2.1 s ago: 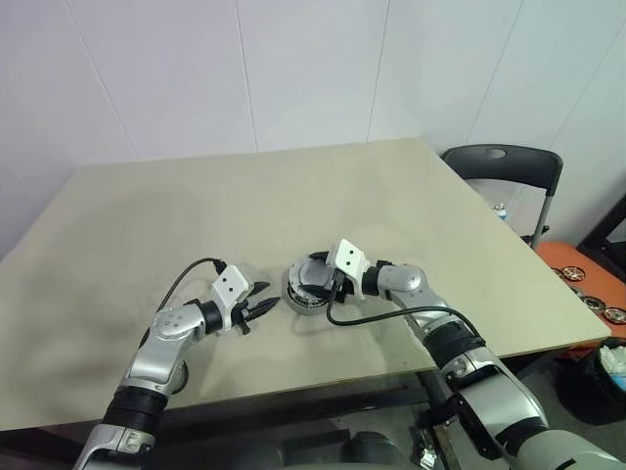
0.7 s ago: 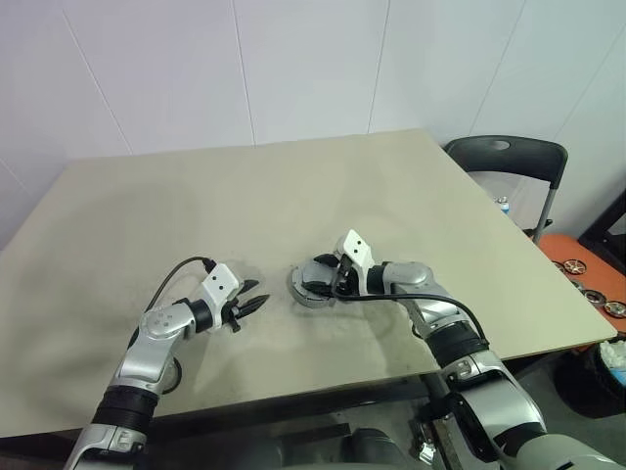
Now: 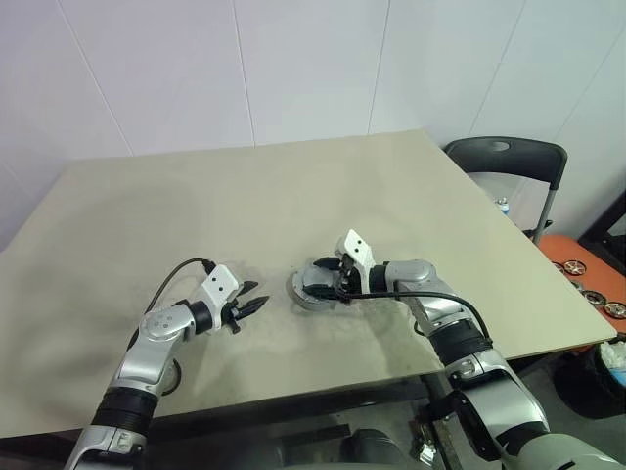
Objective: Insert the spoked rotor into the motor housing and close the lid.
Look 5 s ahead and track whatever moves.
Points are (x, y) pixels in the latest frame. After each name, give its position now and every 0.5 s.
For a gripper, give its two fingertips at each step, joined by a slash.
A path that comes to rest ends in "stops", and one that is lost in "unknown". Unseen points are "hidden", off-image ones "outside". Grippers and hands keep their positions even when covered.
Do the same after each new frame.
round gray lid: (316, 283) (315, 284) (314, 284) (316, 284) (317, 285) (319, 287) (324, 291) (328, 294) (328, 294) (325, 294) (322, 294)
round metal motor housing: (314, 288) (313, 288) (313, 288) (315, 288) (316, 289) (318, 291) (323, 295) (327, 299) (327, 300) (324, 299) (321, 299)
left gripper: (270, 297)/(259, 283) (270, 297)/(260, 283) (270, 297)/(261, 283) (280, 290)/(271, 275) (304, 276)/(297, 265) (320, 275)/(316, 270) (318, 281)/(314, 276) (312, 281)/(309, 277) (314, 279)/(310, 275) (323, 277)/(318, 273) (326, 279)/(322, 275)
right gripper: (302, 289)/(313, 262) (300, 288)/(312, 262) (300, 288)/(311, 263) (302, 289)/(313, 263) (303, 289)/(314, 264) (305, 290)/(317, 266) (310, 293)/(323, 269) (316, 297)/(328, 272) (319, 299)/(329, 273) (318, 299)/(327, 274) (315, 301)/(324, 274)

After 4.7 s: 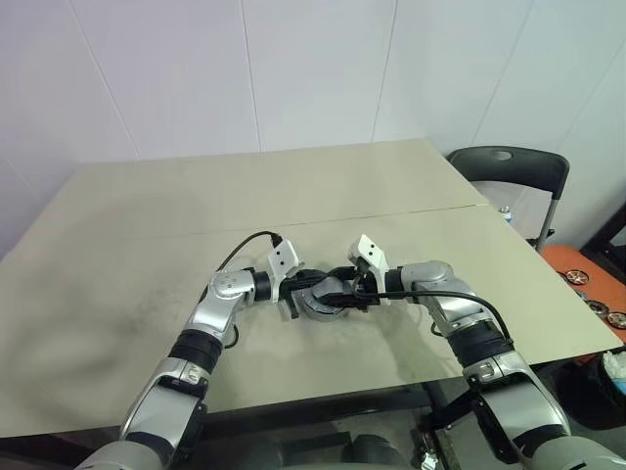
round gray lid: (324, 294) (320, 294) (320, 296) (321, 297) (323, 298) (326, 298) (301, 296) (298, 294) (291, 292) (289, 253) (291, 229)
round metal motor housing: (323, 299) (319, 299) (319, 301) (320, 302) (323, 303) (326, 303) (301, 301) (298, 299) (291, 298) (289, 260) (291, 236)
left gripper: (328, 276)/(323, 272) (326, 280)/(321, 276) (323, 286)/(318, 282) (320, 291)/(316, 286) (321, 290)/(317, 285) (322, 289)/(318, 285) (315, 285)/(311, 280) (317, 273)/(313, 268) (308, 257)/(304, 254) (268, 234)/(266, 236) (278, 251)/(280, 257)
right gripper: (317, 299)/(327, 273) (314, 302)/(322, 274) (313, 305)/(320, 276) (314, 306)/(320, 278) (315, 307)/(325, 277) (340, 300)/(347, 294) (305, 287)/(313, 292) (307, 280)/(315, 287) (303, 279)/(311, 285) (305, 244)/(313, 254) (309, 225)/(316, 237)

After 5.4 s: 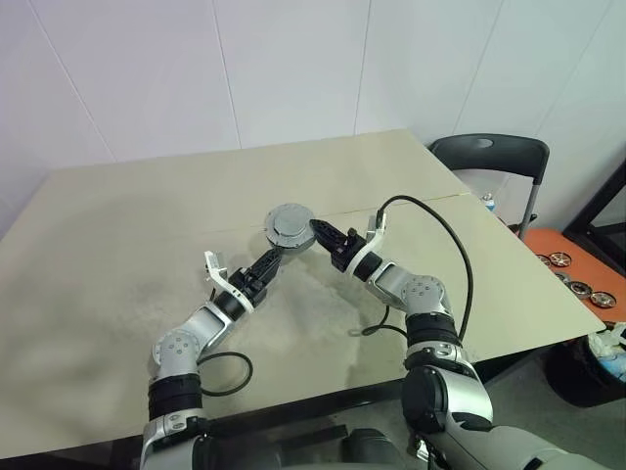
round gray lid: (291, 225) (285, 251) (284, 254) (281, 248) (279, 251) (280, 252) (281, 252) (213, 231) (168, 247) (156, 258) (150, 263)
round metal motor housing: (291, 232) (285, 258) (284, 261) (281, 254) (279, 257) (280, 258) (281, 258) (215, 237) (170, 253) (158, 264) (152, 269)
left gripper: (281, 247)/(283, 253) (270, 254)/(268, 262) (273, 246)/(271, 258) (269, 258)/(267, 268) (277, 244)/(275, 256) (276, 239)/(274, 252) (274, 239)/(272, 252) (201, 220)/(202, 233) (157, 235)/(161, 246) (125, 250)/(136, 261) (167, 257)/(165, 258)
right gripper: (310, 220)/(316, 233) (301, 242)/(308, 253) (300, 244)/(307, 255) (299, 239)/(306, 250) (298, 241)/(304, 252) (298, 242)/(305, 253) (296, 236)/(304, 257) (290, 230)/(295, 247) (287, 230)/(292, 245) (288, 232)/(294, 245) (291, 235)/(303, 240)

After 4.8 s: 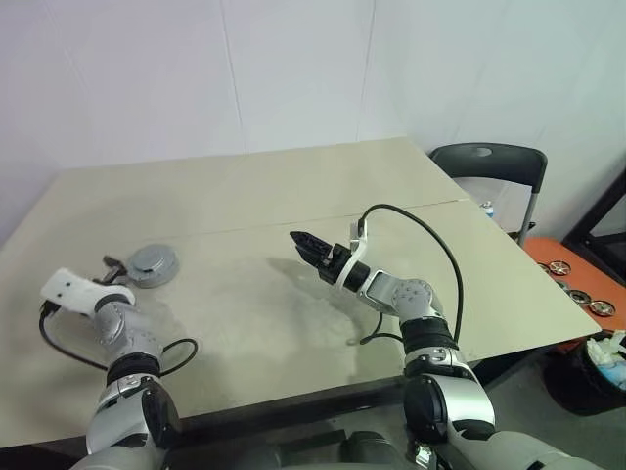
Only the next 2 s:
left gripper: (106, 258)/(121, 269) (260, 256)/(231, 242) (263, 265)/(233, 247) (262, 268)/(233, 248) (262, 270)/(233, 249)
right gripper: (290, 233)/(295, 246) (294, 237)/(314, 231) (302, 248)/(323, 235) (306, 254)/(328, 236) (309, 259)/(332, 237)

